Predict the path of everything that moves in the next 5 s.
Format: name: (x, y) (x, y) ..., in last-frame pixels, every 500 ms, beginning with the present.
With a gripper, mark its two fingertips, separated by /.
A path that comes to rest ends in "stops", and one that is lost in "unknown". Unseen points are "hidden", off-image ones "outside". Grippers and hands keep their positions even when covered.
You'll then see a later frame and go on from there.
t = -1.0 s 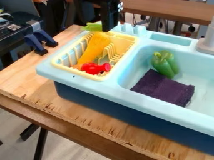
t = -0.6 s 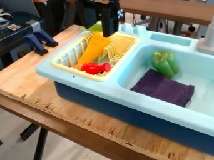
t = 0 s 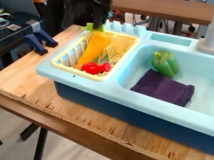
orange toy carrot: (94, 47) (94, 47) (94, 47) (94, 47) (94, 47) (93, 46) (94, 19) (136, 15) (170, 49) (180, 71) (183, 71)
black robot gripper: (78, 21)/(98, 29) (84, 42)/(103, 53) (77, 49)/(96, 61) (81, 47)/(99, 60) (81, 49)/(99, 61) (83, 51)/(92, 58) (86, 19)/(94, 25) (125, 16)/(133, 19) (156, 53)/(168, 55) (168, 75)/(180, 77) (171, 75)/(183, 77)

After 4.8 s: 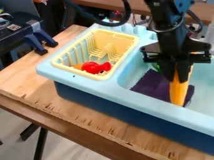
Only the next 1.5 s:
orange toy carrot: (182, 77) (185, 69) (194, 91) (202, 109)
black robot gripper: (171, 81)/(183, 83) (174, 74)/(185, 76) (186, 97)/(197, 99) (195, 116)/(207, 118)

